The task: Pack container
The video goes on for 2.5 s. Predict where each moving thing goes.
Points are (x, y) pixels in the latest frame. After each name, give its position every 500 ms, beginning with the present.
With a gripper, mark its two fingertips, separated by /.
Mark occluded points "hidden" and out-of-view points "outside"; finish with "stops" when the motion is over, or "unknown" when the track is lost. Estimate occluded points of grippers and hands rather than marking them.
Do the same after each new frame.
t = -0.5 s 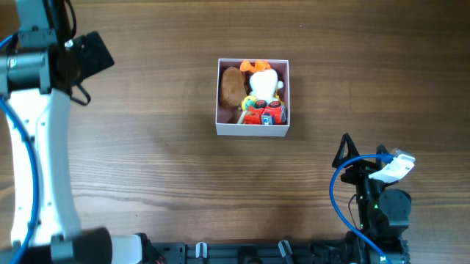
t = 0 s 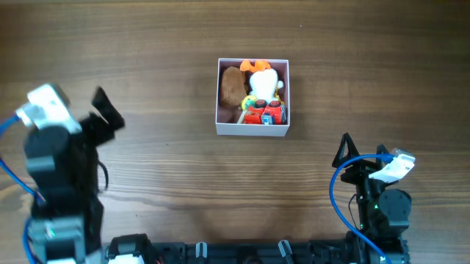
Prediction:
robot's left gripper: (56, 109)/(101, 90) (103, 140)/(143, 133) (132, 148)/(168, 150) stops

